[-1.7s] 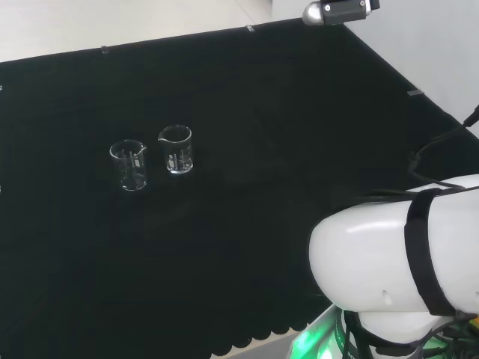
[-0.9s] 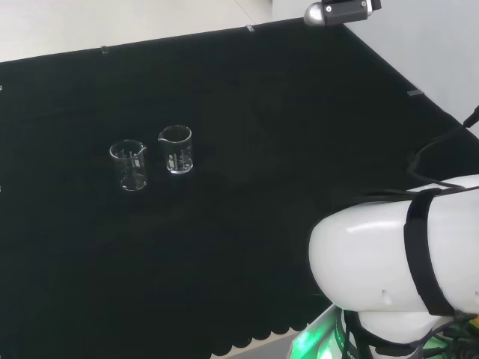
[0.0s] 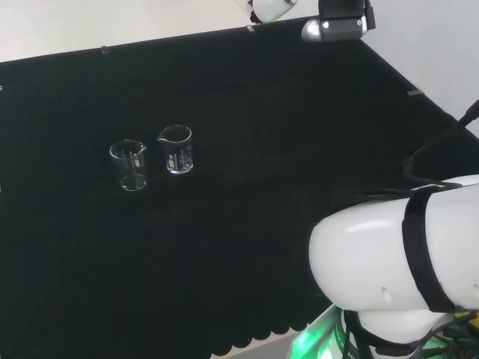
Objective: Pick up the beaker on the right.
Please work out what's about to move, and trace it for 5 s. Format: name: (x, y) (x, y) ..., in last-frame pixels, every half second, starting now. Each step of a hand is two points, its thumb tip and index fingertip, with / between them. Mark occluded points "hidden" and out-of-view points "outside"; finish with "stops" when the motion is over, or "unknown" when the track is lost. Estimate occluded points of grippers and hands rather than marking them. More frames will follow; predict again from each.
black and white robot hand: outside outside (239, 42)/(257, 10) (234, 60)/(244, 28) (230, 74)/(239, 41) (227, 86)/(236, 53) (222, 95)/(229, 63) (217, 103)/(223, 72) (214, 111)/(219, 80) (210, 118)/(213, 89) (208, 125)/(210, 96)

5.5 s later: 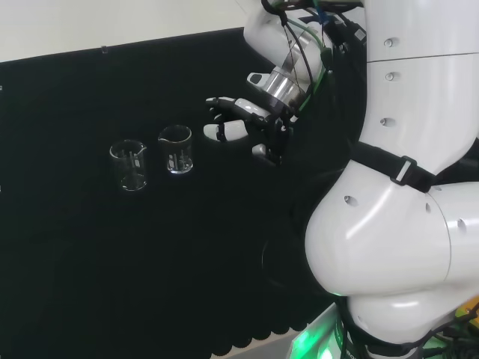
black and white robot hand: (205, 130)/(207, 101) (203, 133)/(201, 103) (201, 140)/(198, 102) (204, 144)/(200, 99) (204, 144)/(199, 102) (205, 145)/(199, 105) (207, 146)/(199, 108) (205, 147)/(197, 110) (201, 148)/(193, 112) (194, 150)/(185, 115) (188, 151)/(179, 116)

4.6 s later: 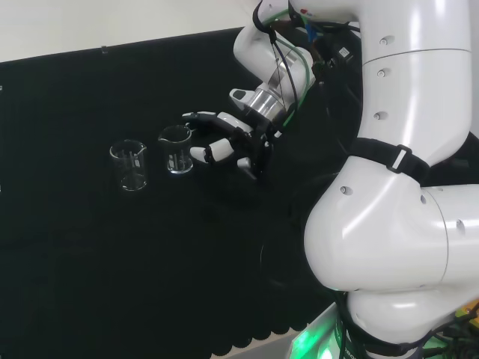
black and white robot hand: (192, 151)/(183, 116) (187, 151)/(177, 116) (182, 151)/(172, 117) (179, 153)/(168, 120) (184, 151)/(173, 120) (188, 150)/(176, 119) (175, 155)/(164, 123) (173, 155)/(163, 124) (172, 156)/(162, 125) (170, 156)/(162, 127) (168, 156)/(162, 130)

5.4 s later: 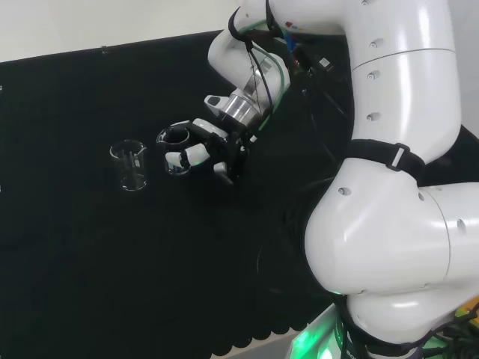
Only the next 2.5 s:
clear glass beaker: (175, 151) (179, 153) (179, 149) (178, 145) (180, 141) (182, 138)
black and white robot hand: (167, 156)/(162, 132) (165, 159)/(168, 137) (165, 158)/(168, 134) (166, 158)/(165, 130) (170, 154)/(166, 126) (173, 152)/(167, 123)

